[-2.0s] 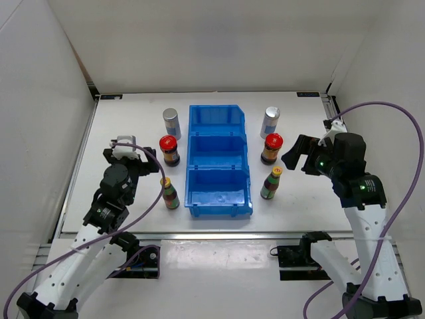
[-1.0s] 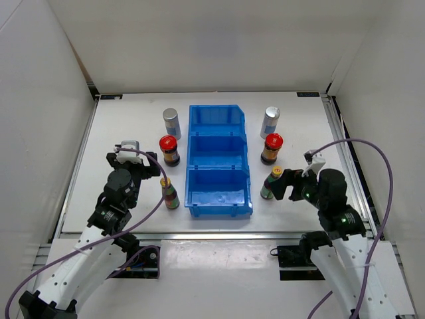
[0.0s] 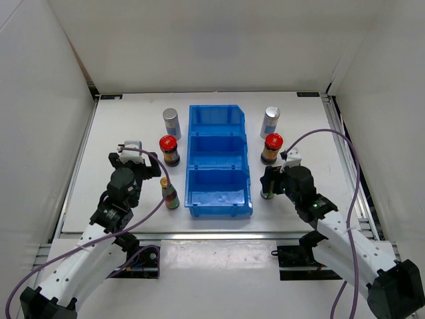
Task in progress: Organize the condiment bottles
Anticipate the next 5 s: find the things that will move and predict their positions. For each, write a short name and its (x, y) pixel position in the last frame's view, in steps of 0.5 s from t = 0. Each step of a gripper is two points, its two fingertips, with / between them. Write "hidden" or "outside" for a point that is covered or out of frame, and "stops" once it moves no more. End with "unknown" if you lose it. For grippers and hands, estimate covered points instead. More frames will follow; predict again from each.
yellow-capped sauce bottle: (271, 183) (275, 184) (254, 168) (237, 186) stops
yellow-capped sauce bottle: (169, 194) (169, 194) (169, 194) (169, 194) (169, 194) (169, 194) (169, 193) (169, 191) (174, 184) (191, 167) (203, 189)
robot's left gripper: (131, 154)/(155, 154) (131, 154)/(156, 154) (131, 154)/(156, 154) (131, 154)/(156, 154) (143, 154)/(167, 158) (155, 159)/(176, 165) (163, 171)/(183, 175) (166, 179)/(182, 180) (163, 162)/(176, 164) (192, 150)/(203, 156) (205, 178)/(215, 185)
robot's right gripper: (261, 178)/(279, 175) (269, 176)/(281, 174) (241, 165)/(253, 159) (226, 182)/(237, 176) (227, 160)/(250, 151) (234, 154)/(259, 147) (238, 160)/(263, 153) (240, 161)/(264, 155) (242, 160)/(266, 155) (249, 159)/(274, 157) (251, 161)/(276, 160)

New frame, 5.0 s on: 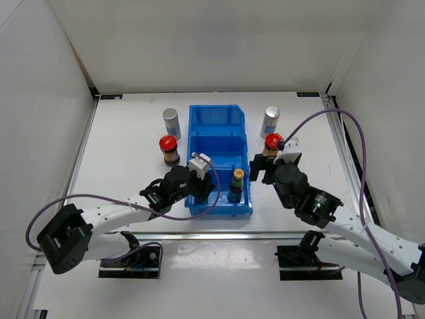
red-lidded jar: (272, 149) (272, 149) (272, 149) (272, 149) (272, 149) (272, 149) (270, 142) (261, 129) (239, 143) (234, 149) (233, 150)
robot's left gripper: (205, 178)/(215, 185) (204, 163)/(222, 177) (153, 140)/(178, 148) (135, 153)/(160, 157) (133, 152)/(158, 156) (133, 152)/(158, 156) (132, 152)/(157, 156) (133, 153)/(158, 156) (133, 153)/(158, 156) (131, 153)/(156, 156) (130, 155)/(155, 156)
robot's right gripper: (251, 161)/(276, 160) (253, 162)/(278, 161) (267, 157)/(294, 159) (276, 135)/(301, 136) (263, 139)/(285, 139) (263, 147)/(281, 147) (266, 148)/(283, 148) (246, 129)/(262, 126) (229, 146)/(244, 142) (223, 146)/(241, 141) (242, 109)/(266, 106)

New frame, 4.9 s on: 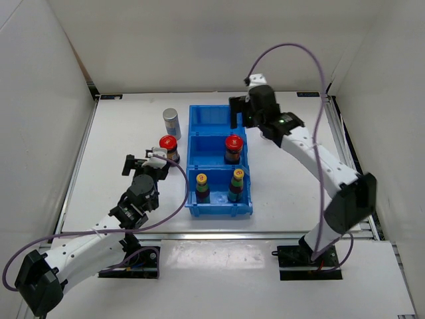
red-lidded jar: (169, 150) (169, 150) (169, 150) (169, 150) (169, 150) (171, 150) (170, 146) (173, 139) (203, 145) (208, 150) (206, 150)
robot's left gripper: (131, 154)/(156, 157) (129, 145)/(155, 146) (154, 133)/(173, 136) (165, 137)/(183, 142) (156, 146)/(176, 149) (162, 148)/(179, 151) (162, 151)/(177, 153) (163, 125)/(179, 128) (203, 138)/(217, 145) (200, 148)/(214, 155) (198, 138)/(216, 147)
robot's right gripper: (232, 118)/(256, 114) (259, 133)/(283, 131) (262, 138)/(284, 136) (259, 157)/(279, 155) (259, 157)/(279, 156) (258, 157)/(278, 156) (258, 156)/(278, 155) (258, 156)/(279, 155) (262, 158)/(283, 158) (264, 159)/(286, 159) (267, 159)/(289, 159)

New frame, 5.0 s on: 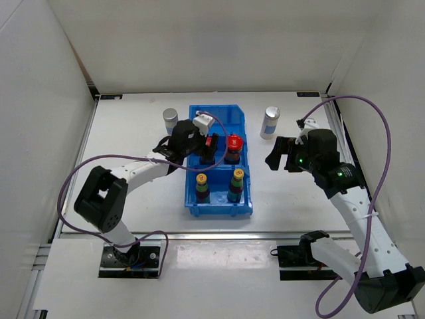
silver shaker with blue label: (270, 123) (270, 123) (270, 123) (270, 123) (270, 123) (270, 123) (262, 105) (237, 114) (230, 117) stops
robot's left gripper: (198, 138)/(216, 147) (167, 103)/(190, 111) (146, 149)/(169, 154) (138, 142)/(162, 145) (137, 140)/(162, 142) (138, 140)/(162, 142) (139, 142)/(162, 143) (139, 142)/(163, 143) (139, 142)/(162, 144) (136, 135)/(159, 134) (158, 104)/(177, 103)
robot's right gripper: (267, 159)/(289, 159) (274, 156)/(298, 158) (275, 154)/(299, 156) (272, 109)/(295, 113) (261, 107)/(282, 109) (265, 117)/(277, 118) (261, 103)/(275, 102) (226, 113)/(239, 110) (222, 112)/(241, 107) (248, 102)/(273, 98) (262, 152)/(286, 149)

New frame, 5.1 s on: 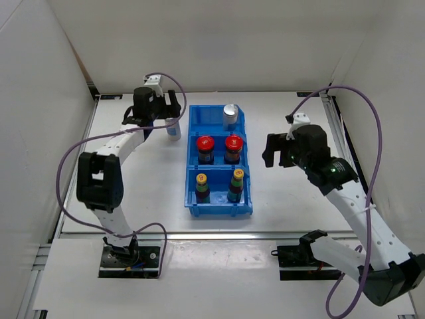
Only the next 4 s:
silver shaker with blue label: (172, 124) (172, 124) (173, 118) (182, 88) (194, 103) (205, 117) stops
robot's left gripper: (161, 107)/(180, 107) (166, 112)/(184, 112) (166, 112)/(180, 112) (181, 70)/(196, 71) (203, 100)/(217, 104) (199, 103)/(217, 107) (174, 78)/(198, 83) (129, 149)/(155, 152) (122, 163)/(147, 164)
robot's right gripper: (263, 154)/(287, 151) (263, 161)/(286, 157) (260, 163)/(283, 159) (260, 165)/(282, 161) (263, 169)/(285, 165) (263, 171)/(286, 167) (266, 165)/(289, 163) (268, 153)/(293, 148) (266, 151)/(291, 148)

